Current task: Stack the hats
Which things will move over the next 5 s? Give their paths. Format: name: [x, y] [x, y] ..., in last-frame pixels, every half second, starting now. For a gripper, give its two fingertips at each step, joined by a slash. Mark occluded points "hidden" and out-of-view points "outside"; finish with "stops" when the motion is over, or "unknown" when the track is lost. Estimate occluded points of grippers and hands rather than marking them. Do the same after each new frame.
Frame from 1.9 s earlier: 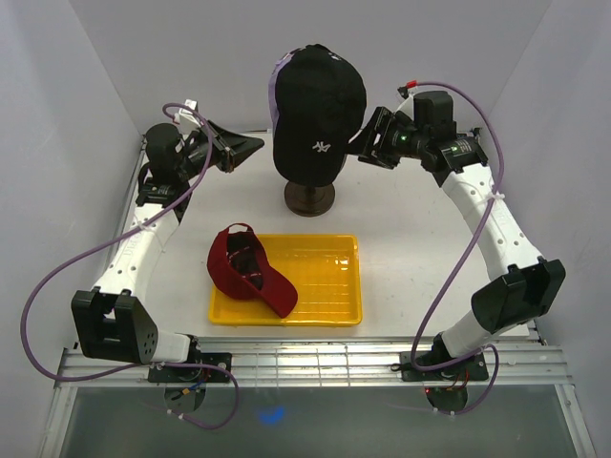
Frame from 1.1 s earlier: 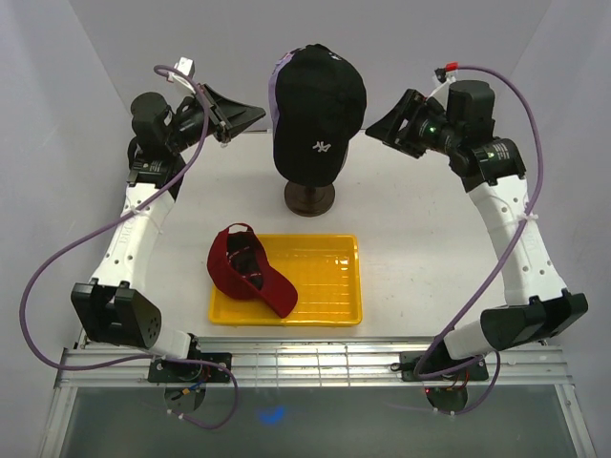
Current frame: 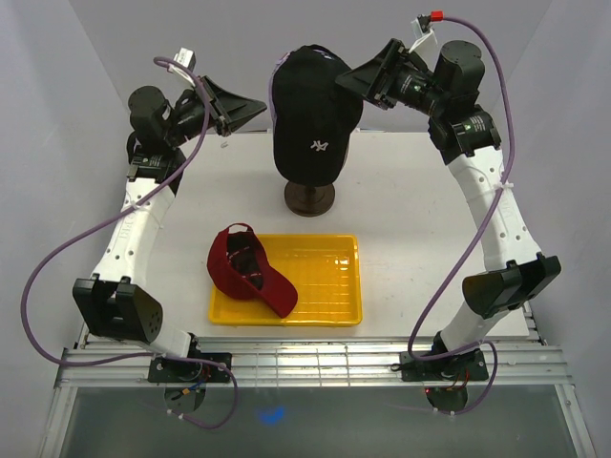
robot's left gripper: [264, 104]/[264, 104] [267, 72]/[269, 65] [272, 56]/[275, 51] [289, 59]/[293, 57] [292, 60]/[293, 60] [282, 57]/[282, 57] [275, 60]/[275, 60] [275, 61]/[275, 61] [276, 62]/[276, 62] [275, 64]/[275, 64] [270, 69]/[277, 65]
robot's right gripper: [337, 78]/[346, 85] [337, 74]/[346, 80] [329, 75]/[339, 80] [325, 76]/[335, 81] [323, 77]/[333, 81] [322, 76]/[334, 81] [340, 67]/[355, 74] [331, 79]/[343, 86] [332, 78]/[339, 83] [332, 78]/[345, 88] [337, 82]/[348, 93]

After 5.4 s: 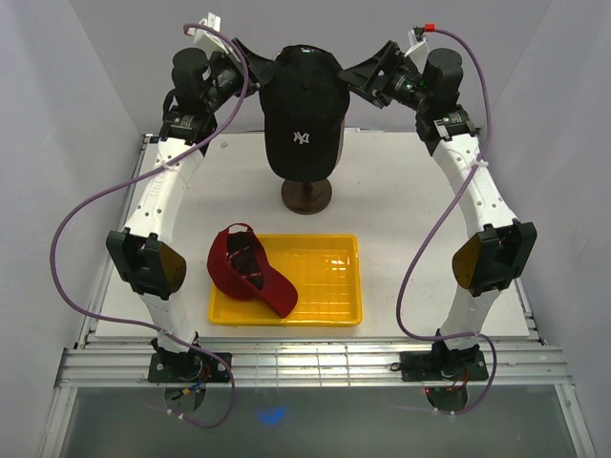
red LA cap: [247, 271] [247, 271] [247, 271] [247, 271] [247, 271] [247, 271] [247, 271] [247, 271] [247, 271] [240, 270] [217, 184]
robot's left gripper: [268, 70]/[278, 65] [263, 68]/[276, 62] [260, 64]/[273, 58] [250, 56]/[263, 49] [231, 54]/[244, 46] [210, 95]/[222, 86] [207, 121]/[220, 111] [200, 112]/[214, 102] [201, 112]/[214, 102] [200, 110]/[213, 99] [145, 65]/[154, 58]
robot's right gripper: [339, 74]/[349, 86] [342, 72]/[351, 84] [342, 74]/[351, 87] [343, 75]/[353, 88] [372, 80]/[382, 94] [348, 212]/[365, 211] [280, 295]/[301, 282] [255, 303]/[272, 289] [258, 303]/[267, 294] [255, 296]/[255, 296] [241, 231]/[241, 231]

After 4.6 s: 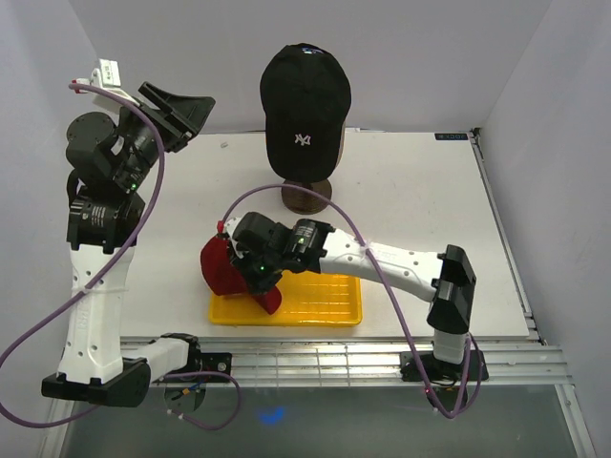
red LA cap: [238, 270] [210, 153] [258, 31] [292, 5] [312, 15] [309, 36] [307, 56] [306, 68] [306, 74] stops
robot's left gripper: [198, 107]/[210, 97] [118, 58]/[125, 53] [93, 63]/[99, 61] [108, 65]/[115, 61] [119, 68]/[126, 64] [132, 71]/[139, 66] [138, 74]/[146, 69] [144, 77]/[151, 72] [195, 89]/[204, 83] [244, 112]/[251, 101] [254, 116]/[259, 105]
robot's right gripper: [251, 291]/[251, 291] [238, 208]/[238, 208] [276, 54]/[276, 54] [314, 27]/[314, 27] [335, 50]/[335, 50] [337, 67]/[337, 67] [334, 85]/[334, 85] [334, 103]/[334, 103] [339, 109]/[336, 112] [342, 110]/[336, 116] [340, 113]/[334, 120]

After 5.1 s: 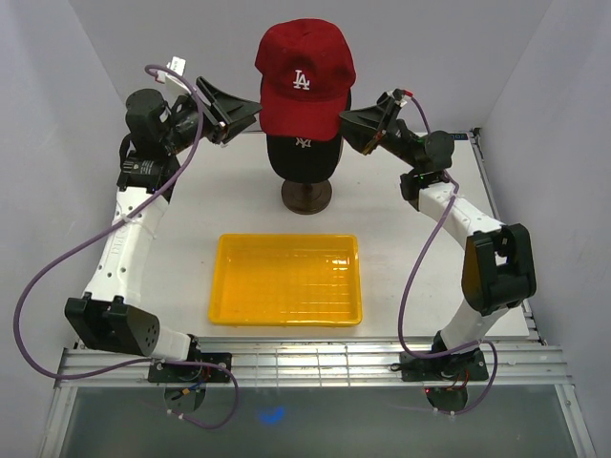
red LA cap: [305, 77] [305, 77] [305, 77] [305, 77] [303, 77] [302, 74] [301, 67] [302, 66] [305, 71] [306, 83] [306, 100]
robot's left gripper: [255, 117]/[260, 105] [258, 115]/[263, 103] [259, 116]/[264, 104] [261, 119]/[266, 107] [266, 118]/[270, 107] [268, 115]/[270, 109] [269, 110]/[271, 105] [269, 109]/[271, 105] [271, 112]/[272, 108] [272, 129]/[274, 125] [272, 143]/[274, 140]
robot's right gripper: [339, 113]/[333, 121] [338, 112]/[334, 119] [337, 114]/[334, 119] [336, 113]/[334, 117] [335, 111]/[333, 114] [335, 109]/[334, 112] [337, 100]/[336, 103] [337, 100]/[337, 103] [342, 102]/[342, 104] [342, 123]/[342, 124] [342, 139]/[342, 140]

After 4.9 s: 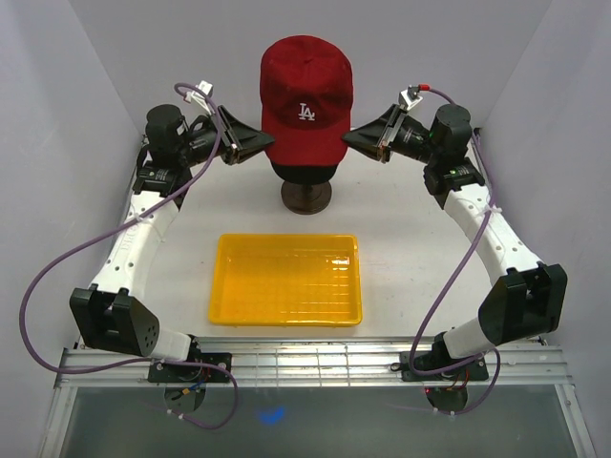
red LA cap: [305, 99] [306, 105] [306, 110] [307, 113] [307, 114] [307, 114] [303, 113] stops
robot's left gripper: [272, 142]/[274, 138] [272, 148]/[273, 144] [271, 153]/[274, 150] [272, 157]/[274, 154] [272, 159]/[275, 156] [273, 159]/[275, 156] [266, 161]/[272, 154] [260, 165]/[267, 157] [246, 133]/[255, 124] [244, 107]/[253, 98] [259, 95]/[267, 86]
robot's right gripper: [342, 137]/[342, 138] [342, 142]/[343, 143] [342, 146]/[343, 147] [343, 150]/[343, 151] [344, 151]/[344, 152] [345, 151]/[346, 152] [354, 153]/[356, 156] [354, 154]/[357, 157] [366, 123]/[372, 130] [362, 71]/[366, 79] [352, 72]/[354, 81]

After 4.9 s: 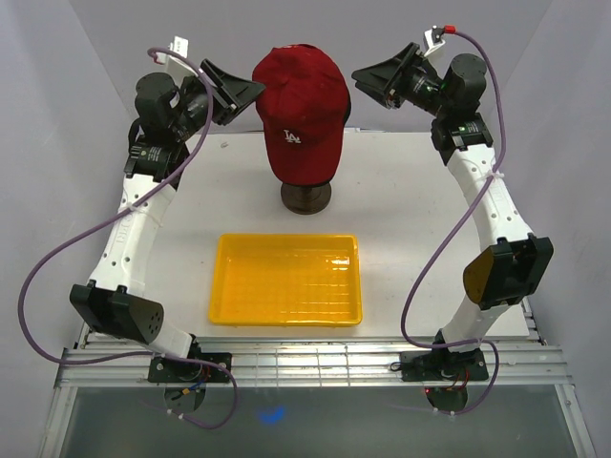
robot's left gripper: [256, 94]/[264, 85] [263, 93]/[271, 84] [266, 91]/[273, 83] stops
robot's right gripper: [352, 74]/[355, 82] [347, 73]/[349, 81] [344, 75]/[346, 83] [343, 81]/[345, 88] [343, 89]/[343, 91] [346, 89]/[347, 93] [351, 85]/[351, 92] [347, 84]/[346, 91] [349, 79]/[347, 85] [345, 81]/[343, 88] [344, 82]/[342, 88]

